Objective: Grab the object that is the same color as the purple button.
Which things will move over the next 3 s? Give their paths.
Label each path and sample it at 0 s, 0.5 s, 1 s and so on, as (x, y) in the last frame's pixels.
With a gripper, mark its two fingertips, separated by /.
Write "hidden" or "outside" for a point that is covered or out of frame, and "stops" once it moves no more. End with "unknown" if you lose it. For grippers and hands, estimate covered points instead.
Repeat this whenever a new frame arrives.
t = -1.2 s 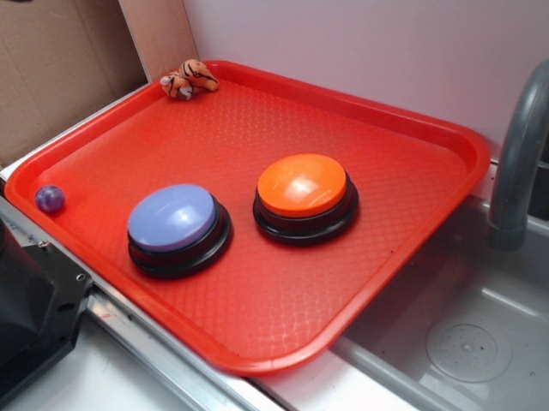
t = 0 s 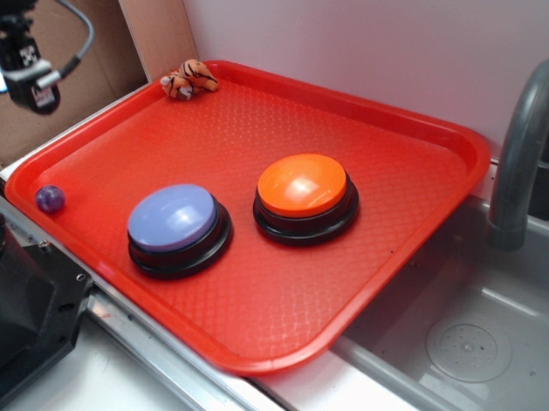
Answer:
small purple ball: (50, 199) (50, 199) (50, 199) (48, 186) (45, 140) (68, 70) (105, 39)
robot's right gripper: (15, 87)/(52, 103) (29, 153)/(53, 175) (52, 183)/(71, 207) (55, 193)/(67, 207) (56, 132)/(70, 150) (72, 64)/(90, 81) (107, 38)/(132, 49)

